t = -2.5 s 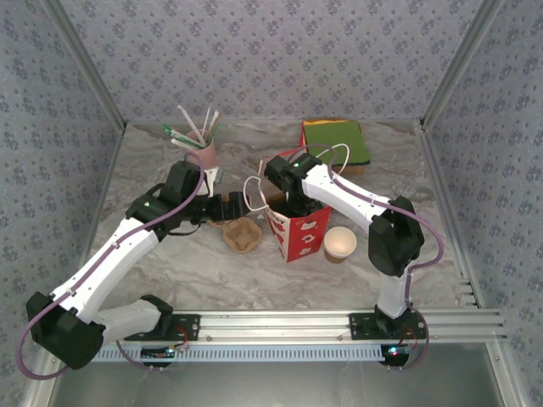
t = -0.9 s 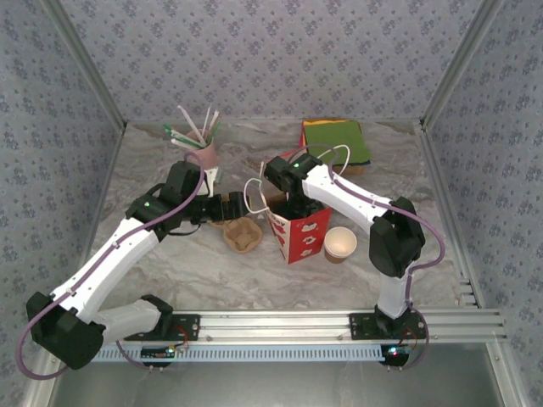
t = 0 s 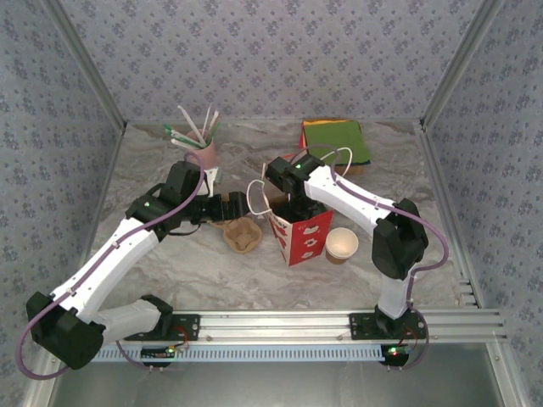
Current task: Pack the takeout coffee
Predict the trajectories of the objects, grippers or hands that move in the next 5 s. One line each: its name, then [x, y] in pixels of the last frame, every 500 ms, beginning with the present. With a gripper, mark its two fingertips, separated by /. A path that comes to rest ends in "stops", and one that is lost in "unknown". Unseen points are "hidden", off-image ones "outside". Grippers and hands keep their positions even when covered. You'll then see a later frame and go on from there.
robot's left gripper: [223, 211]/[249, 206] [222, 210]/[248, 205] [222, 210]/[248, 205] [221, 210]/[247, 205] [221, 210]/[247, 205] [218, 210]/[244, 204] [217, 208]/[243, 202] [214, 206]/[241, 200] [201, 196]/[229, 188] [191, 183]/[221, 174] [202, 164]/[231, 156]
robot's right gripper: [287, 232]/[315, 227] [287, 232]/[315, 227] [287, 231]/[316, 227] [288, 231]/[317, 226] [287, 227]/[316, 223] [289, 225]/[315, 221] [289, 221]/[314, 218] [290, 215]/[314, 212] [298, 193]/[324, 189] [322, 156]/[357, 157] [374, 137]/[407, 151]

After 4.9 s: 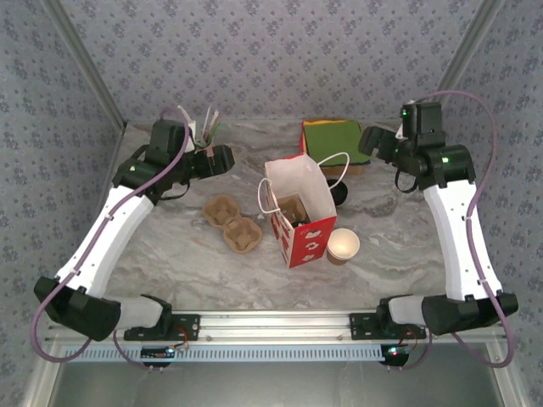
green straw: [211, 137] hidden hidden hidden [211, 137] [211, 137] [211, 137] [211, 137] [211, 137] [210, 136] [208, 124]
robot's left gripper: [199, 166]/[229, 158] [202, 157]/[233, 149] [198, 142]/[220, 138] [195, 132]/[215, 131] [201, 124]/[217, 123] [202, 128]/[220, 127] [207, 121]/[225, 121] [210, 128]/[228, 130] [213, 127]/[219, 128] [210, 123]/[210, 123] [197, 102]/[197, 102]
robot's right gripper: [368, 141]/[402, 153] [359, 143]/[386, 153] [347, 133]/[376, 143] [339, 133]/[369, 141] [335, 133]/[365, 141] [334, 133]/[364, 141] [333, 133]/[364, 141] [331, 135]/[361, 142] [331, 136]/[362, 144] [333, 137]/[363, 145] [334, 140]/[365, 147]

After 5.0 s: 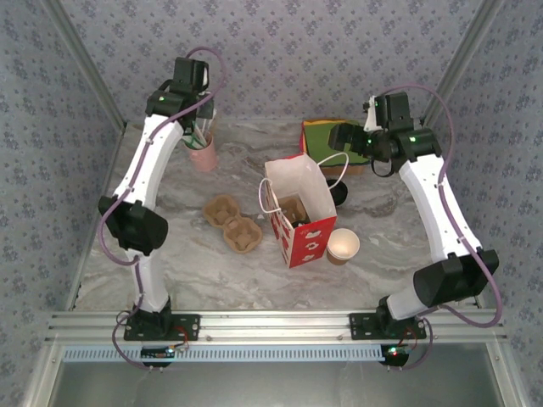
green straw: [208, 124] hidden hidden [298, 177] [293, 187] [294, 204] [299, 217] stops
robot's left gripper: [197, 102]/[197, 102] [192, 98]/[192, 98] [211, 93]/[211, 93] [279, 127]/[279, 127] [296, 159]/[296, 159] [292, 167]/[308, 176] [262, 144]/[296, 153] [223, 157]/[256, 153] [215, 164]/[248, 156] [213, 166]/[245, 158] [213, 169]/[245, 160]
robot's right gripper: [334, 140]/[365, 147] [336, 144]/[367, 151] [347, 149]/[379, 156] [355, 155]/[387, 164] [355, 157]/[387, 166] [355, 149]/[387, 158] [351, 133]/[379, 144] [340, 140]/[362, 146] [327, 139]/[348, 142] [325, 147]/[347, 148] [329, 149]/[341, 150]

